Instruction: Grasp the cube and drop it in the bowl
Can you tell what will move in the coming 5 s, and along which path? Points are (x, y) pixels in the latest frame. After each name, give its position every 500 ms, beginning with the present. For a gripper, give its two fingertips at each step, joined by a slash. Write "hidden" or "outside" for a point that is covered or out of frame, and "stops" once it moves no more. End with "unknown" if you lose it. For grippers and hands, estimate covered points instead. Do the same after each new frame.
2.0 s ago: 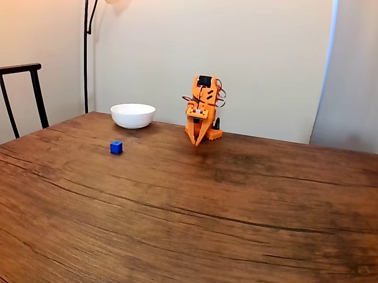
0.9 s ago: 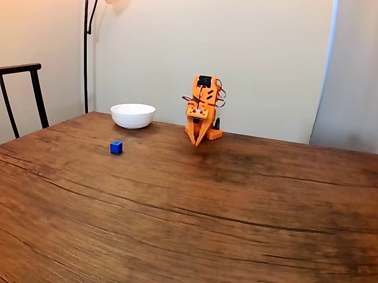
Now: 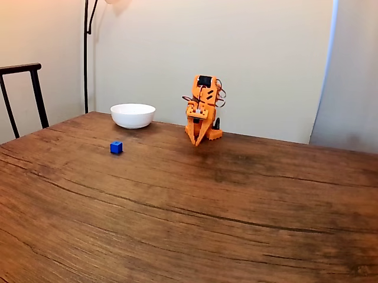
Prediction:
gripper: (196, 140)/(196, 140) (194, 140)/(194, 140) (193, 139)/(193, 139) (195, 104)/(195, 104) (189, 74)/(189, 74) (172, 67)/(172, 67) (145, 63)/(145, 63) (124, 81)/(124, 81) (112, 98)/(112, 98) (106, 115)/(108, 116) (110, 132)/(121, 131)

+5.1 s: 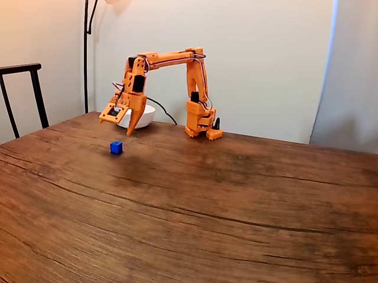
blue cube: (116, 147) (116, 147) (116, 147) (116, 147) (116, 147) (114, 140) (111, 129) (108, 117) (108, 100) (119, 92) (126, 94)
gripper: (110, 133)/(122, 132) (110, 148)/(121, 143) (112, 154)/(123, 147) (108, 159)/(117, 154) (108, 159)/(116, 155) (107, 158)/(112, 155) (109, 155)/(113, 153) (100, 124)/(104, 124) (94, 98)/(100, 100) (105, 90)/(111, 92) (114, 90)/(120, 92)

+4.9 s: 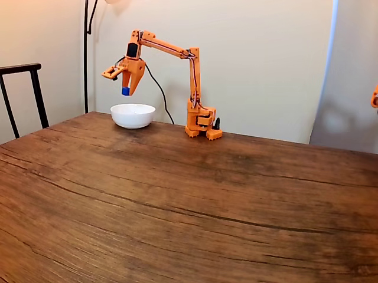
blue cube: (126, 91) (128, 103) (131, 114) hidden hidden hidden hidden hidden hidden hidden hidden
gripper: (113, 91)/(119, 93) (120, 103)/(126, 104) (116, 103)/(128, 107) (122, 107)/(138, 109) (131, 85)/(138, 88) (150, 85)/(150, 85) (166, 81)/(166, 81) (188, 86)/(188, 86) (194, 103)/(194, 103) (192, 128)/(192, 128) (191, 137)/(191, 137)

